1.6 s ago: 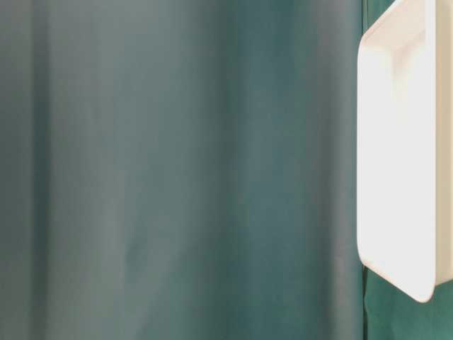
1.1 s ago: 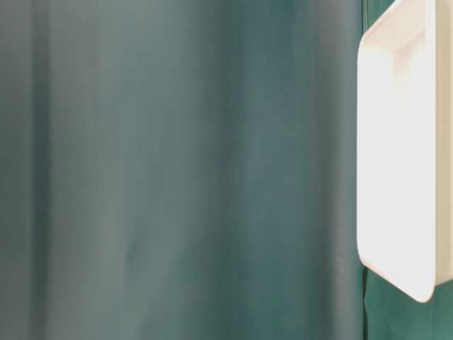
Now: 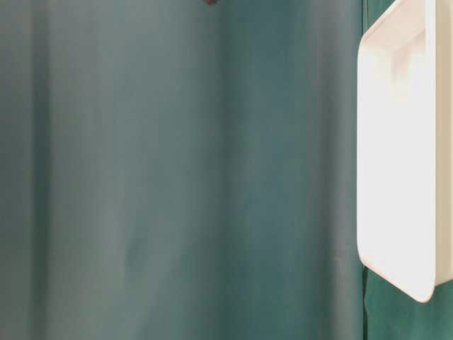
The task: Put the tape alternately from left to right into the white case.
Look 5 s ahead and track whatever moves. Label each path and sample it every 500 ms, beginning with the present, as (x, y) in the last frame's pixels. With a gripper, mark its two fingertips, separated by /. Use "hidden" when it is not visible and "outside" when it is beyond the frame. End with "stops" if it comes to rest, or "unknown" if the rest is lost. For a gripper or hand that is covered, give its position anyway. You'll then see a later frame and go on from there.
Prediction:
yellow tape roll: hidden hidden hidden hidden hidden hidden hidden hidden hidden (447, 96) (425, 96)
robot's right gripper: outside/(213, 5) (271, 11)/(268, 34) (295, 24)/(287, 45) (332, 13)/(322, 38) (412, 20)/(387, 46) outside/(433, 53) outside outside outside outside (414, 87)/(403, 92)

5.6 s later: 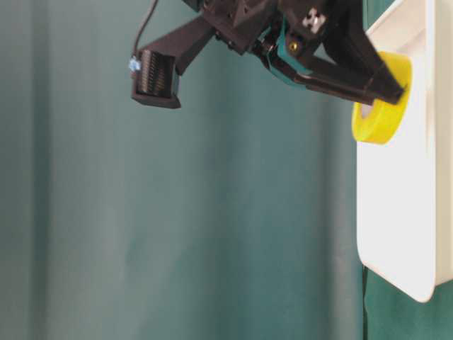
yellow tape roll: (382, 98) (377, 85) (372, 73) (385, 78) (398, 84) stops
robot's right gripper: (377, 105)/(369, 104) (349, 97)/(343, 93) (372, 86)/(365, 81) (372, 86)/(365, 80) (378, 92)/(360, 77) (350, 110)/(331, 102) (368, 103)/(342, 111) (387, 89)/(356, 104) (388, 89)/(357, 104) (388, 90)/(356, 105) (395, 84)/(362, 100)

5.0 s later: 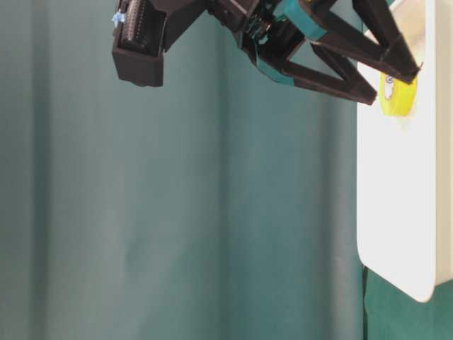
green tape roll: hidden hidden hidden hidden hidden hidden (415, 330) (401, 270) (387, 209) (373, 148) (418, 145)
robot's left gripper: outside outside outside outside outside outside outside (359, 266)/(361, 267) (344, 190)/(346, 190) (341, 152)/(343, 152) (337, 157)/(354, 152)
robot's right gripper: (395, 84)/(362, 100) (405, 87)/(371, 103) (409, 86)/(374, 103) (409, 86)/(374, 103) (409, 86)/(374, 102) (410, 86)/(374, 102) (408, 87)/(373, 103) (408, 87)/(373, 103) (404, 91)/(370, 108) stops

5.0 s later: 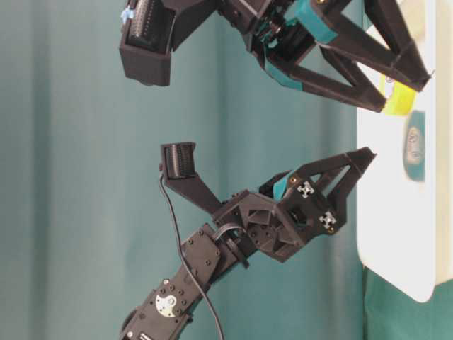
robot's left gripper: (337, 157)/(354, 152) (330, 170)/(359, 164) (341, 204)/(381, 223) (370, 239)/(426, 288) stops
robot's right gripper: (405, 91)/(371, 107) (408, 88)/(374, 105) (414, 84)/(378, 104) (415, 84)/(378, 104) (438, 64)/(393, 97) outside/(427, 73) outside outside outside outside outside

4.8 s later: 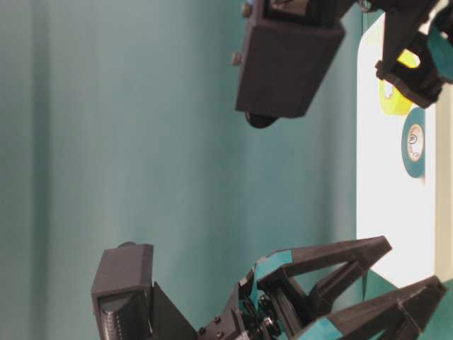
white tape roll: hidden hidden hidden (447, 71) (435, 63) (412, 61) (396, 63) (394, 62) (412, 63) (420, 64) (420, 64)
robot's left gripper: (370, 238)/(425, 287) (370, 238)/(426, 287) (372, 239)/(429, 289) (374, 239)/(432, 292) (374, 240)/(433, 293) (373, 240)/(431, 293) (373, 240)/(431, 293) (374, 240)/(432, 293) (375, 240)/(433, 294) (386, 250)/(447, 309) (395, 259)/outside
robot's right gripper: outside outside outside (449, 79)/(430, 91) (401, 77)/(388, 83) (382, 75)/(371, 76) (364, 73)/(354, 72) (367, 73)/(358, 71) (377, 72)/(351, 67) (374, 67)/(348, 63) (366, 24)/(341, 39)

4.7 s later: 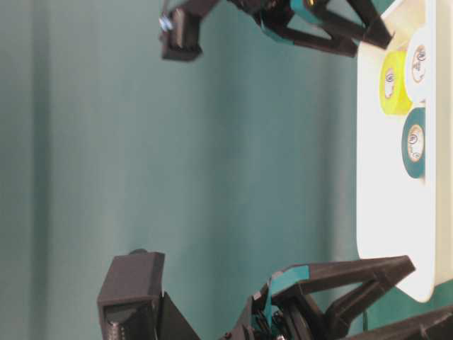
robot's left gripper: (393, 257)/(452, 314) (395, 259)/outside (400, 264)/outside (427, 282)/outside outside outside outside outside outside outside outside
robot's right gripper: (375, 51)/(347, 53) (369, 5)/(345, 28) outside/(360, 19) outside/(363, 21) outside/(367, 20) outside/(371, 17) outside/(373, 15) outside/(373, 15) outside/(377, 12) outside/(375, 14) outside/(373, 16)

